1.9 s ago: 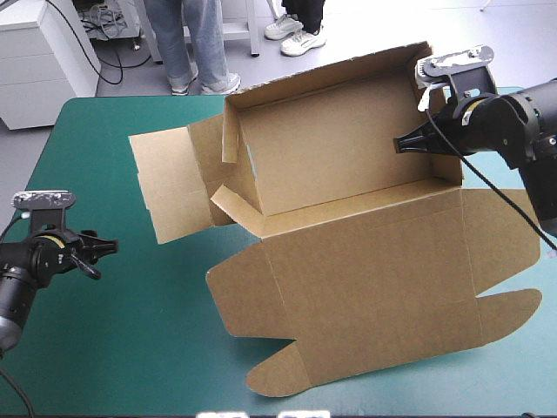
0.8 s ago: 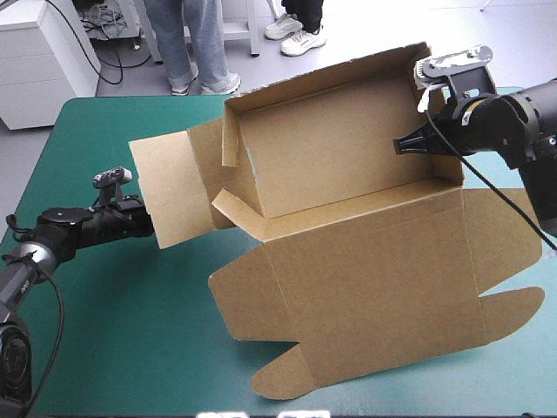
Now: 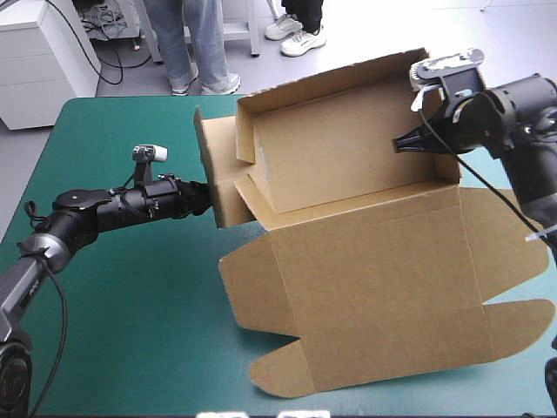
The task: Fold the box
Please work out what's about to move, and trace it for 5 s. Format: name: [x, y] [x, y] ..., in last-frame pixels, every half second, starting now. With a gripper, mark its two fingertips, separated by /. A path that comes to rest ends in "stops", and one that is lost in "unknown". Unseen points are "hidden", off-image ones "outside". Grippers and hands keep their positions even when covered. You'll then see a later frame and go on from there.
brown cardboard box: [364, 227] [354, 238] [341, 246] [324, 249] [308, 264] [298, 276] [298, 274] [300, 271] [302, 267] stops
left gripper: [228, 197]/[226, 190] [235, 193]/[233, 186] [235, 180]/[233, 173] [222, 179]/[215, 173] [218, 184]/[207, 181] [224, 190]/[212, 188] [227, 188]/[215, 187] [227, 186]/[212, 185] [229, 181]/[206, 178] [205, 209]/[187, 196] [175, 246]/[164, 221]
right gripper: [425, 144]/[437, 142] [408, 151]/[420, 148] [388, 159]/[400, 156] [366, 163]/[378, 160] [357, 177]/[368, 175] [353, 194]/[363, 192] [355, 199]/[365, 197] [351, 190]/[363, 188] [342, 170]/[359, 168] [342, 166]/[359, 163] [345, 166]/[359, 163]

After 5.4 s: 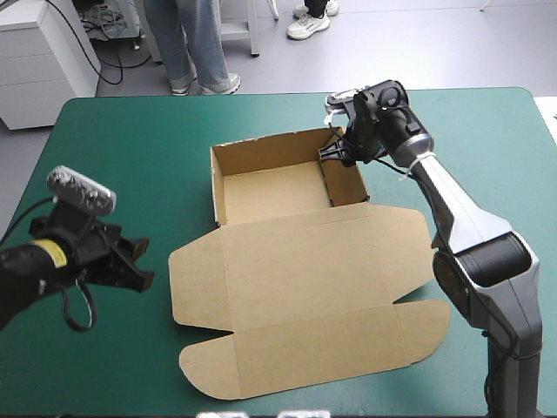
brown cardboard box: [302, 266] [311, 261] [357, 249] [427, 234] [483, 221] stops
left gripper: [150, 277]/[145, 241] [152, 347]/[140, 297] [154, 374]/[139, 318] [154, 372]/[140, 316] [155, 371]/[140, 315] [155, 371]/[140, 315] [155, 371]/[140, 315] [155, 371]/[140, 315] [156, 371]/[142, 316] [158, 371]/[146, 317] [159, 372]/[147, 318]
right gripper: [347, 165]/[359, 163] [356, 174]/[367, 172] [409, 177]/[417, 175] [491, 175]/[494, 176] [555, 172]/[555, 174] [555, 158]/[555, 164] outside [496, 157]/[555, 157] [474, 234]/[532, 220] [448, 329]/[494, 298] [441, 350]/[479, 317]

